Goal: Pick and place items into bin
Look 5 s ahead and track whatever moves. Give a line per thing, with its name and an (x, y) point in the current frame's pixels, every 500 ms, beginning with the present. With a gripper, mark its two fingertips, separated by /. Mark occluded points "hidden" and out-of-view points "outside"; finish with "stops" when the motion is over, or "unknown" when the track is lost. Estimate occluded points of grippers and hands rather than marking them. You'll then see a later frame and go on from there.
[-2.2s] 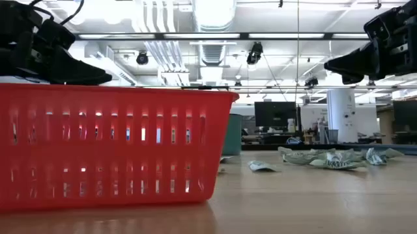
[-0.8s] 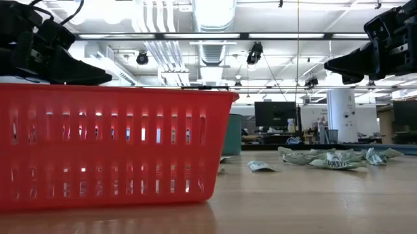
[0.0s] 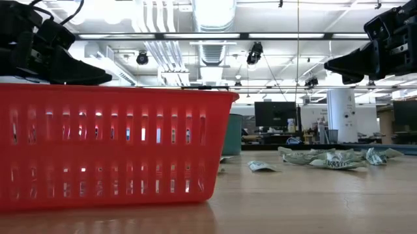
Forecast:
robot's left gripper: (109, 86)/(103, 83) (112, 71)/(107, 67) (114, 58)/(109, 53) (114, 75)/(109, 70) (117, 89)/(112, 86) (119, 80)/(115, 77) (121, 59)/(115, 55) (120, 17)/(114, 12) (140, 10)/(136, 4) (160, 38)/(156, 34) (149, 77)/(147, 79)
robot's right gripper: (327, 66)/(325, 67) (327, 65)/(325, 66) (326, 60)/(324, 63) (327, 61)/(324, 63) (327, 70)/(324, 71) (327, 69)/(324, 71) (325, 47)/(322, 48) (333, 16)/(330, 18) outside/(334, 0) (302, 19)/(299, 22) (280, 36)/(277, 37)

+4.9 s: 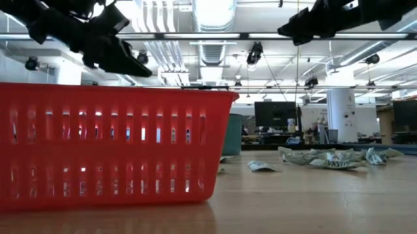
crumpled paper banknote: hidden hidden hidden hidden hidden hidden hidden (157, 84) (147, 66) (130, 59) (119, 129)
robot's left gripper: (150, 73)/(148, 74) (156, 100)/(155, 102) (147, 124)/(145, 126) (142, 140)/(140, 143) (142, 146)/(140, 149) (138, 147)/(138, 147) (142, 134)/(142, 134) (154, 89)/(154, 89) (149, 61)/(149, 61) (131, 59)/(131, 59) (128, 74)/(126, 74)
robot's right gripper: (280, 32)/(278, 33) (287, 47)/(284, 48) (294, 56)/(290, 57) (295, 56)/(288, 58) (300, 65)/(292, 67) (300, 66)/(293, 68) (299, 66)/(294, 69) (298, 67)/(293, 69) (298, 69)/(293, 71) (297, 71)/(294, 73) (300, 76)/(296, 78)

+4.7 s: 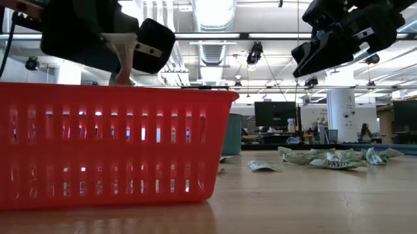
crumpled paper banknote: (121, 60) (117, 175) stops
crumpled paper banknote: (317, 154) (317, 154) (317, 154) (317, 154) (317, 154) (317, 154) (317, 154) (316, 154) (315, 155) (302, 142) (279, 112)
robot's left gripper: (123, 71)/(123, 71) (142, 76)/(128, 73) (160, 65)/(141, 61) (158, 53)/(143, 47) (159, 53)/(144, 47) (159, 53)/(144, 47) (159, 52)/(145, 46) (158, 53)/(144, 48) (158, 54)/(144, 48) (158, 54)/(143, 49) (151, 83)/(140, 84)
robot's right gripper: (299, 74)/(295, 76) (302, 79)/(297, 80) (299, 104)/(298, 103) (315, 121)/(315, 120) (322, 133)/(323, 131) (321, 138)/(322, 137) (321, 158)/(323, 156) (321, 155)/(322, 154) (320, 154)/(320, 154) (304, 143)/(304, 143) (277, 114)/(277, 114)

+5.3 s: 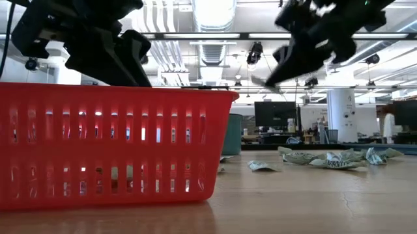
crumpled paper banknote: (267, 84) (267, 33) (231, 18) (169, 72) (151, 178) stops
robot's left gripper: (147, 90)/(137, 92) (137, 87)/(131, 89) (130, 85)/(124, 86) (117, 95)/(111, 96) (116, 97)/(110, 98) (100, 112)/(96, 117) (96, 126)/(94, 132) (109, 132)/(107, 137) (103, 140)/(100, 145) (100, 145)/(98, 149) (99, 146)/(99, 147)
robot's right gripper: (266, 84)/(266, 84) (263, 23)/(263, 23) (228, 13)/(228, 13) (172, 58)/(171, 58) (187, 58)/(172, 61) (265, 45)/(243, 50) (296, 37)/(283, 40) (307, 28)/(295, 31) stops

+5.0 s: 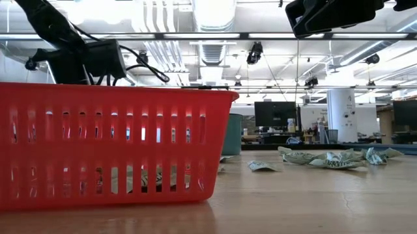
crumpled paper banknote: hidden hidden hidden (118, 73) (117, 63) (139, 70) (143, 100) (134, 175) stops
robot's left gripper: (99, 146)/(99, 147) (103, 136)/(103, 136) (117, 107)/(116, 107) (120, 70)/(120, 70) (117, 63)/(117, 63) (140, 89)/(139, 89) (146, 88)/(139, 86) (172, 83)/(154, 81) (171, 48)/(162, 45) (170, 43)/(162, 39) (170, 43)/(162, 39)
robot's right gripper: (305, 30)/(297, 33) (305, 32)/(298, 34) (305, 33)/(298, 35) (306, 34)/(299, 36) (306, 34)/(299, 36) (307, 35)/(300, 37) (308, 39)/(301, 41) (296, 84)/(293, 83) (287, 108)/(287, 107) (284, 126)/(286, 125) (276, 147)/(279, 145)

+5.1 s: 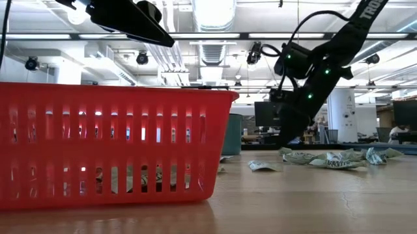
crumpled paper banknote: (287, 152) (291, 154) (293, 155) (292, 150) (285, 134) (268, 99) (247, 71) (211, 73) (195, 82) (171, 99) (124, 153)
robot's left gripper: (170, 43)/(162, 39) (170, 43)/(162, 39) (170, 43)/(162, 39) (170, 43)/(162, 39) (170, 44)/(161, 39) (170, 44)/(161, 40) (165, 52)/(156, 49) (152, 71)/(144, 70) (148, 74)/(140, 73) stops
robot's right gripper: (276, 149)/(279, 148) (282, 154)/(286, 153) (287, 156)/(290, 155) (288, 154)/(288, 154) (279, 135)/(279, 135) (261, 91)/(261, 91) (238, 62)/(238, 62) (194, 63)/(194, 63) (181, 58)/(181, 58) (171, 62)/(170, 62) (183, 54)/(171, 59)

